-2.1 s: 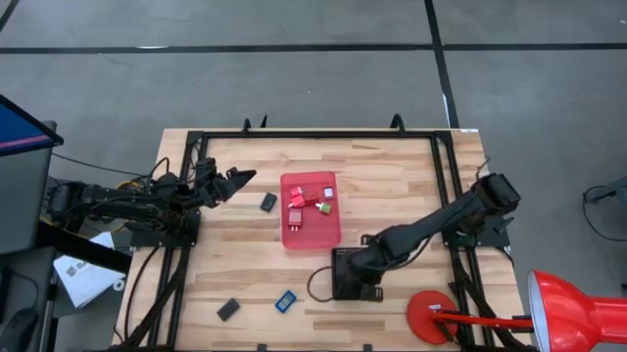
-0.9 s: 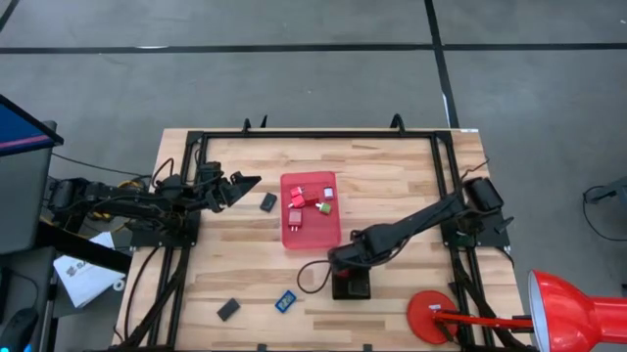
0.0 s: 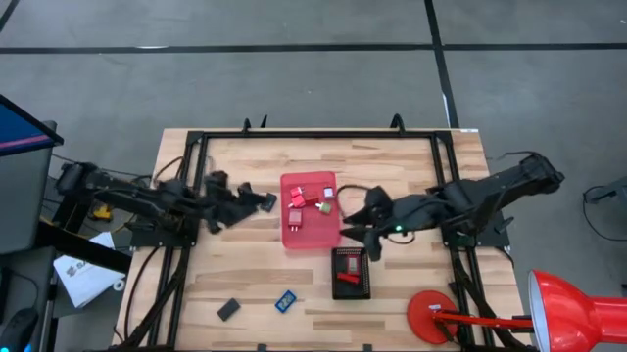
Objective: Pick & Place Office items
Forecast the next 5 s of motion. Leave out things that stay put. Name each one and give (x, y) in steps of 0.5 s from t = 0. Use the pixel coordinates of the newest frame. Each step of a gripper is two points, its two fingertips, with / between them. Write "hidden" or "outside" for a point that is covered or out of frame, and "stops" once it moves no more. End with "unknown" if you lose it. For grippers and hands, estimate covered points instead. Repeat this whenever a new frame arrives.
black battery: (228, 309) (228, 309) (228, 309) (228, 309) (227, 309) (236, 305) (268, 291) (312, 274) (339, 265) (341, 267) (342, 270)
robot's left gripper: (268, 198)/(257, 208) (255, 276)/(261, 287) (219, 300)/(231, 312) (228, 298)/(240, 310) (228, 298)/(239, 309) (230, 300)/(237, 307) (267, 278)/(274, 283) (318, 249)/(321, 254) (348, 249)/(352, 257) (341, 245)/(346, 253) (344, 242)/(349, 251)
robot's right gripper: (339, 234)/(342, 224) (350, 225)/(353, 216) (350, 223)/(352, 214) (355, 215)/(358, 205) (357, 218)/(360, 208) (359, 224)/(361, 214) (359, 225)/(362, 214) (371, 221)/(373, 211) (389, 214)/(391, 203) stops

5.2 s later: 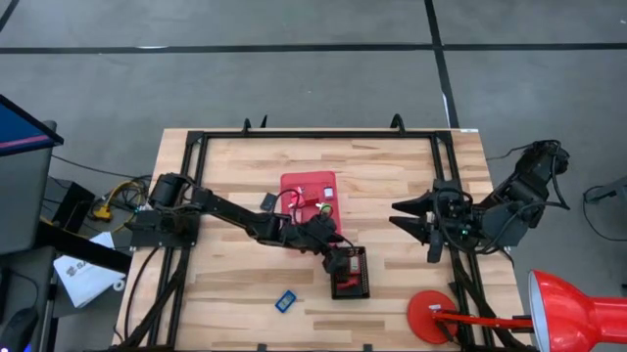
blue battery: (285, 301) (285, 301) (285, 301) (285, 301) (285, 301) (285, 301) (290, 298) (306, 290) (322, 282) (336, 275) (347, 269)
robot's left gripper: (344, 240)/(350, 251) (294, 259)/(299, 273) (276, 291)/(285, 304) (284, 287)/(294, 299) (285, 293)/(294, 304) (285, 294)/(295, 305) (285, 294)/(293, 304) (295, 297)/(299, 301) (310, 300)/(313, 303) (339, 253)/(341, 256) (347, 259)/(350, 261)
robot's right gripper: (390, 218)/(392, 207) (392, 215)/(395, 204) (397, 213)/(399, 202) (397, 213)/(400, 202) (397, 215)/(400, 203) (398, 216)/(400, 205) (399, 218)/(401, 207) stops

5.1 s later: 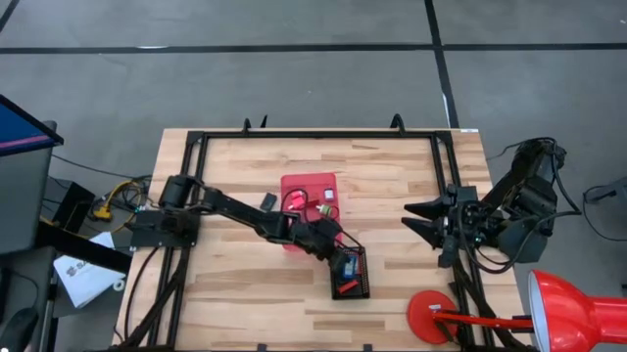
robot's left gripper: (346, 259)/(349, 261) (343, 249)/(349, 256) (255, 207)/(266, 215) (250, 204)/(266, 210) (256, 198)/(270, 205) (260, 202)/(274, 210) (263, 202)/(270, 205) (251, 201)/(257, 204) (253, 203)/(261, 207) stops
robot's right gripper: (403, 219)/(405, 208) (403, 218)/(405, 207) (404, 212)/(407, 202) (405, 209)/(408, 199) (406, 206)/(409, 196) (406, 205)/(409, 196) stops

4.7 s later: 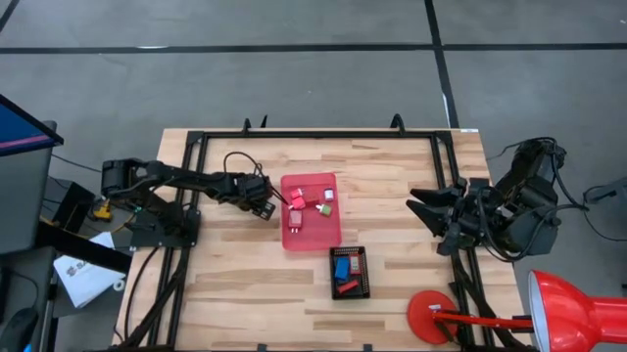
black battery: hidden hidden hidden (295, 243) (331, 262) (347, 263) (350, 260) stops
robot's left gripper: (253, 204)/(262, 209) (251, 205)/(259, 209) (260, 225)/(266, 229) (289, 250)/(293, 253) (325, 267)/(328, 274) (338, 264)/(340, 273) (342, 259)/(345, 268) (342, 258)/(345, 268) (344, 250)/(348, 261) (300, 198)/(301, 211) (285, 204)/(284, 215)
robot's right gripper: (408, 201)/(411, 191) (408, 201)/(411, 191) (408, 201)/(412, 191) (408, 201)/(412, 191) (410, 206)/(413, 196) (412, 208)/(414, 197) (412, 208)/(414, 197) (412, 208)/(414, 197) (412, 208)/(414, 197) (412, 206)/(415, 195) (418, 191)/(422, 182)

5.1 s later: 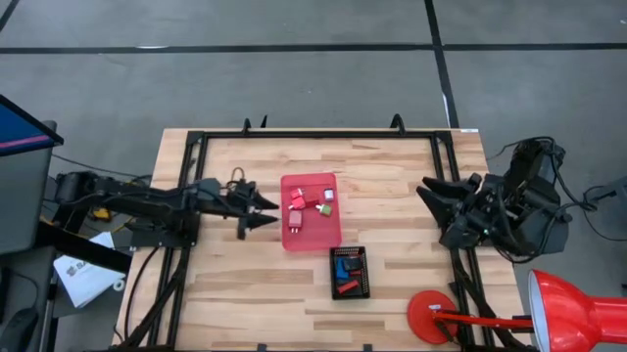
robot's left gripper: (281, 207)/(280, 218) (257, 212)/(254, 223) (247, 207)/(245, 219) (253, 214)/(252, 225) stops
robot's right gripper: (419, 189)/(423, 180) (411, 190)/(417, 182) (411, 194)/(417, 186) (384, 235)/(388, 226) (284, 239)/(287, 227) (306, 190)/(303, 175) (363, 205)/(360, 191) (387, 217)/(383, 204) (395, 223)/(391, 210) stops

